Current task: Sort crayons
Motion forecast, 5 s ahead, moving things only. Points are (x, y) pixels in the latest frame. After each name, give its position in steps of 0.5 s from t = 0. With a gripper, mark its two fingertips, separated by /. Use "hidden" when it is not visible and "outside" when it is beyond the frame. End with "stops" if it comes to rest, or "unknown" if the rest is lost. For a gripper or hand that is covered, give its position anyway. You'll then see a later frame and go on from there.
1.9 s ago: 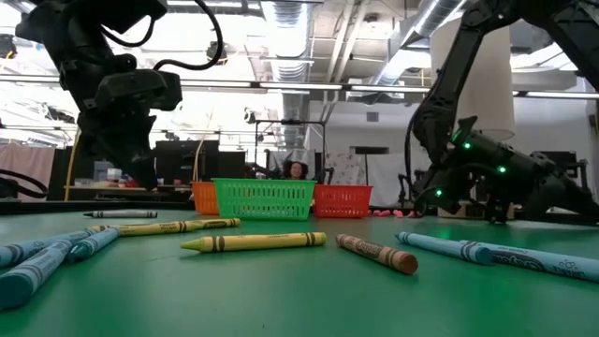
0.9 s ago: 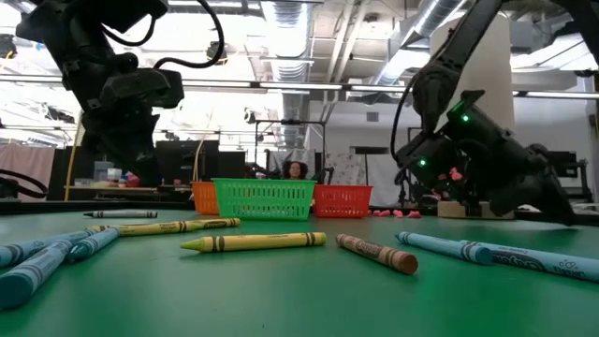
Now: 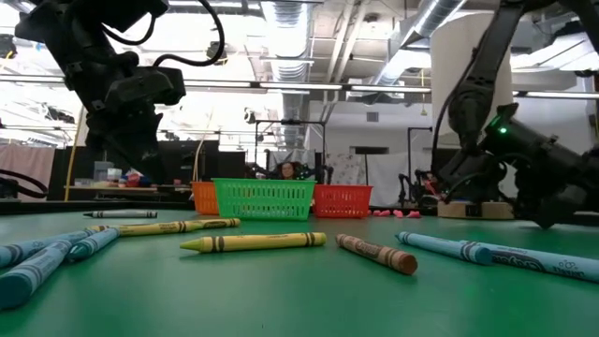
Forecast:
robot's left gripper: (163, 178)/(163, 178) (163, 178)/(163, 178) (165, 177)/(165, 177) (165, 176)/(165, 176) (165, 177)/(165, 177) (163, 178)/(163, 178) (168, 175)/(168, 175) (170, 174)/(170, 174) stops

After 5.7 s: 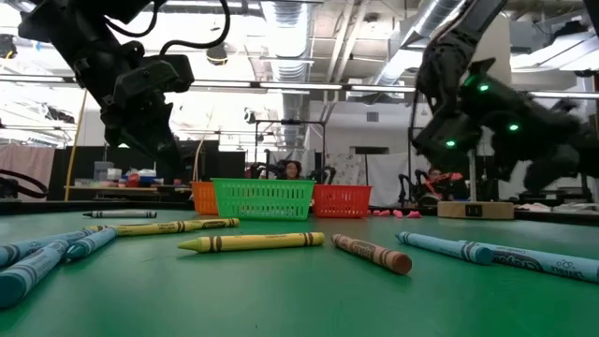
robot's right gripper: outside (573, 191)/(573, 191) outside outside outside outside outside outside outside outside outside

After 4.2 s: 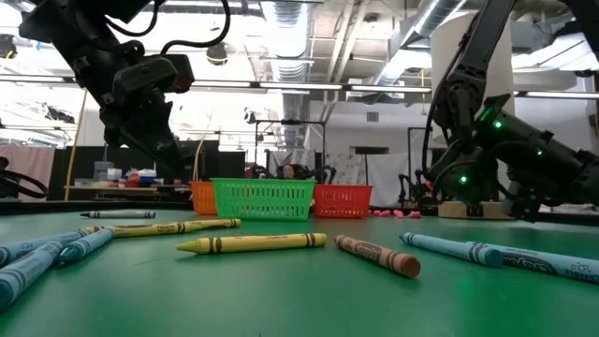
robot's left gripper: (179, 167)/(179, 167) (179, 168)/(179, 168) (181, 167)/(181, 167) (181, 167)/(181, 167) (186, 163)/(186, 163) stops

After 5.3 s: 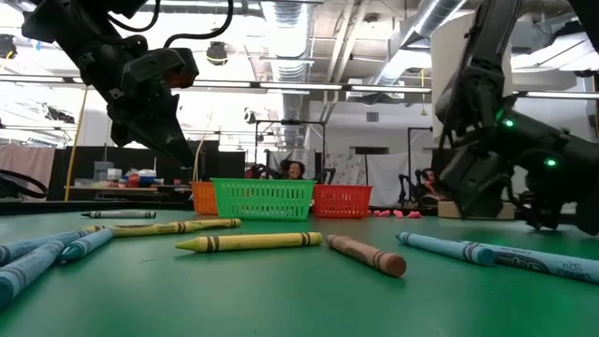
robot's left gripper: (189, 161)/(189, 161) (194, 157)/(194, 157) (197, 155)/(197, 155) (197, 155)/(197, 155) (197, 155)/(197, 155) (199, 153)/(199, 153) (199, 153)/(199, 153) (201, 151)/(201, 151) (204, 149)/(204, 149) stops

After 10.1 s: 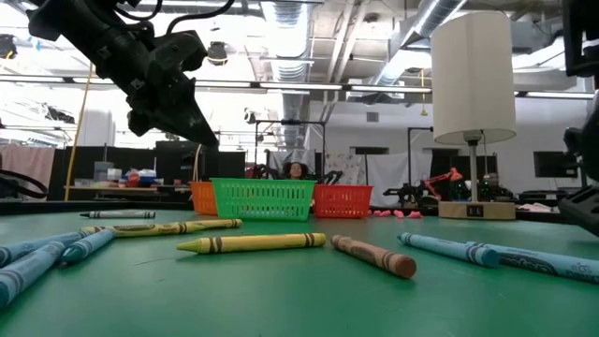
yellow crayon: hidden (591, 226) (476, 201) (362, 177) (335, 181) (337, 211) hidden hidden hidden hidden hidden
robot's left gripper: (212, 141)/(212, 141) (213, 140)/(213, 140) (211, 121)/(211, 121) (197, 68)/(197, 68) (189, 79)/(189, 79) (189, 78)/(189, 78) (191, 76)/(191, 76) (193, 63)/(193, 63) (187, 74)/(186, 53) (193, 73)/(192, 44) (191, 75)/(190, 46)
robot's right gripper: outside outside (422, 169)/(423, 169) (348, 164)/(348, 164) (336, 178)/(336, 178) (334, 180)/(344, 179) (329, 68)/(339, 82) (353, 25)/(372, 54) (488, 211)/(508, 207) (554, 216)/(568, 215) (536, 215)/(553, 216)

